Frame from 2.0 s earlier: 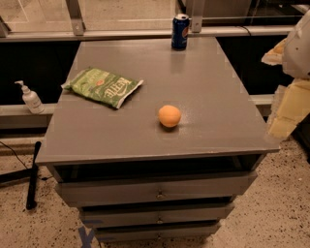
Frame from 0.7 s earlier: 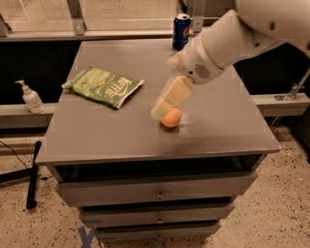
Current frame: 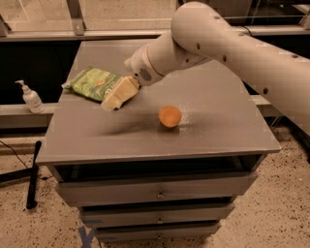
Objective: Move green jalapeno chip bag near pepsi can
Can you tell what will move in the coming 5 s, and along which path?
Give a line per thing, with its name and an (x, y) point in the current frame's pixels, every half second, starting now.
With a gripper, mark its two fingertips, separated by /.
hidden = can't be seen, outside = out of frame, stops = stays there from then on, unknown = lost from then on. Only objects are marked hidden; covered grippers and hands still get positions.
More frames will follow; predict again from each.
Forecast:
green jalapeno chip bag: (102, 87) (102, 87) (101, 87) (100, 87) (98, 87) (97, 87) (108, 68) (115, 53) (129, 46) (161, 49) (196, 54)
robot gripper with yellow fingers: (105, 108)/(125, 63) (90, 112)/(111, 65) (87, 113)/(107, 70) (89, 110)/(105, 74) (92, 102)/(103, 78) (95, 93)/(101, 82) (107, 65)/(109, 60) (115, 48)/(117, 43) (129, 37)/(131, 33) (163, 39)/(165, 34) (201, 44)/(201, 37)

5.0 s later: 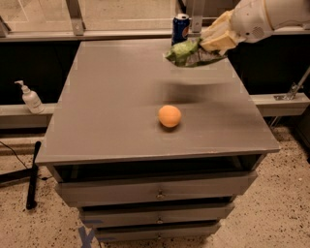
green jalapeno chip bag: (196, 54) (197, 50) (198, 44) (200, 32) (206, 23) (210, 23) (209, 29) (208, 40) (204, 48) (197, 53) (190, 57)
robot gripper with yellow fingers: (201, 44)/(201, 37) (202, 41)/(203, 35) (204, 36)/(203, 29) (206, 26)/(204, 19) (212, 18)/(210, 11) (217, 17)/(214, 11) (215, 24)/(212, 17) (213, 35)/(211, 29) (209, 44)/(207, 38) (202, 51)/(201, 45) (194, 57)/(193, 50)

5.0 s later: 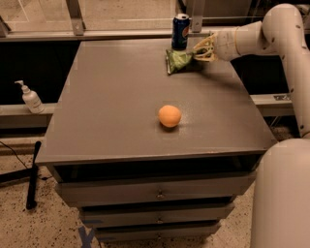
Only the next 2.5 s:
robot gripper with yellow fingers: (194, 57)/(193, 50) (191, 59)/(190, 53) (191, 63)/(188, 48) (197, 70)/(189, 34) (217, 71)/(207, 14) (232, 68)/(222, 2)

